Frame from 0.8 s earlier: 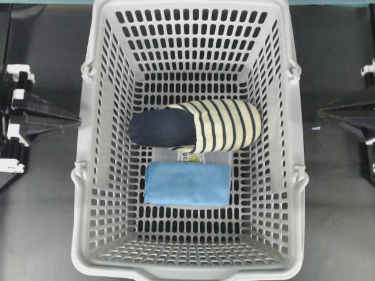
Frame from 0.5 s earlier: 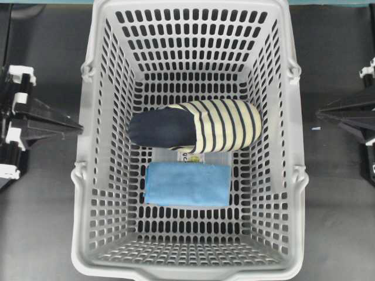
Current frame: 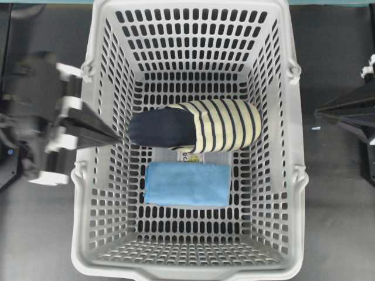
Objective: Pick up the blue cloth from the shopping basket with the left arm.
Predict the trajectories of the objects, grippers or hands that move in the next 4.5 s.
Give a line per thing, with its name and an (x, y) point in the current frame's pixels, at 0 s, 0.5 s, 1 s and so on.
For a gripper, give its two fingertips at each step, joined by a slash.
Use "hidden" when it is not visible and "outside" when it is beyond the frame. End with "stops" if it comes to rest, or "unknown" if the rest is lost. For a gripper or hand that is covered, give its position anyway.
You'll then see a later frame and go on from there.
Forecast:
blue cloth: (187, 184) (187, 184) (187, 184) (187, 183) (187, 181) (185, 177) (183, 172) (181, 169) (179, 169) (178, 169)
robot's left gripper: (125, 133)/(124, 138) (175, 141)/(172, 167) (198, 158)/(193, 200) (201, 164)/(197, 203) (199, 178)/(198, 187) (202, 160)/(200, 172) (198, 157)/(197, 170) (198, 158)/(197, 170) (192, 157)/(191, 169) unknown
robot's right gripper: (332, 114)/(331, 105) (338, 139)/(330, 85) (340, 139)/(332, 85) (340, 136)/(332, 83) (340, 136)/(333, 85) (341, 136)/(333, 85) (339, 137)/(332, 87) stops

